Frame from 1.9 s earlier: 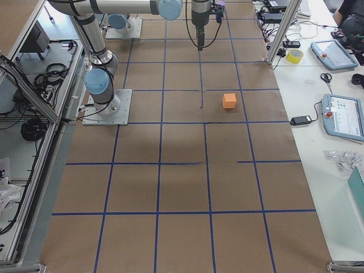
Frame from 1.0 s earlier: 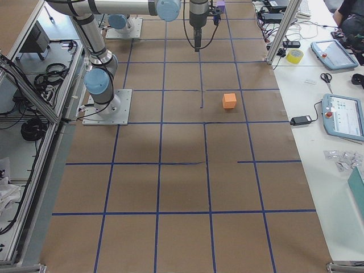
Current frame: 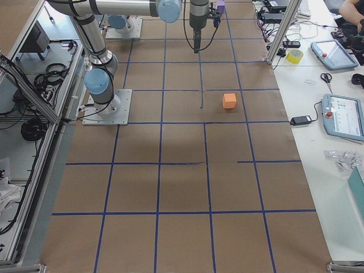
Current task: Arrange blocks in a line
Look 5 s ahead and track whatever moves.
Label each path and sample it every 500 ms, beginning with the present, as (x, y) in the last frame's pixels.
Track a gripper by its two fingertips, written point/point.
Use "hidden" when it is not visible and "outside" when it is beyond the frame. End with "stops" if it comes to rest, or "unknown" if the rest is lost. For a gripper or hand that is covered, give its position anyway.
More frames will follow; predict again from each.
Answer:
orange block: (229, 101) (229, 101) (229, 101) (229, 101) (229, 101) (229, 101) (230, 99) (230, 96) (227, 74) (224, 53) (220, 51)
robot's right gripper: (196, 41)/(196, 53) (197, 48)/(197, 59) (211, 61)/(214, 72) (223, 78)/(227, 89) (227, 86)/(231, 98) (229, 94)/(234, 105) (229, 98)/(233, 108) (231, 94)/(234, 101) (230, 65)/(231, 72) (226, 52)/(226, 58) (222, 49)/(221, 55)

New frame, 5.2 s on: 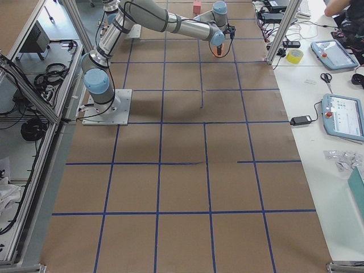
robot's left gripper: outside outside outside outside (217, 8)/(217, 15) (225, 28)/(225, 36) (222, 41)/(223, 49) (220, 46)/(221, 53) (223, 33)/(225, 37) (219, 10)/(221, 14) outside
robot's right gripper: (220, 49)/(219, 55) (219, 47)/(219, 56) (222, 41)/(222, 50) (222, 35)/(224, 45) (206, 40)/(209, 52) (198, 42)/(200, 54) (200, 40)/(202, 52) (202, 39)/(204, 50) (200, 35)/(202, 46) (199, 31)/(200, 43) (199, 31)/(200, 43)

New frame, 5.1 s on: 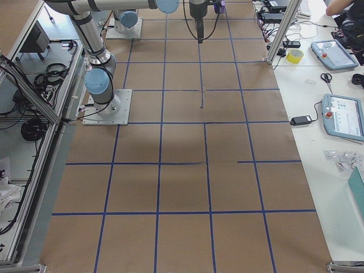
robot's left gripper: outside outside outside/(213, 1) (212, 2)/(212, 5) (212, 4)/(213, 7) (213, 4)/(214, 7) (213, 4)/(214, 7) (213, 4)/(213, 7) outside/(212, 5) outside outside

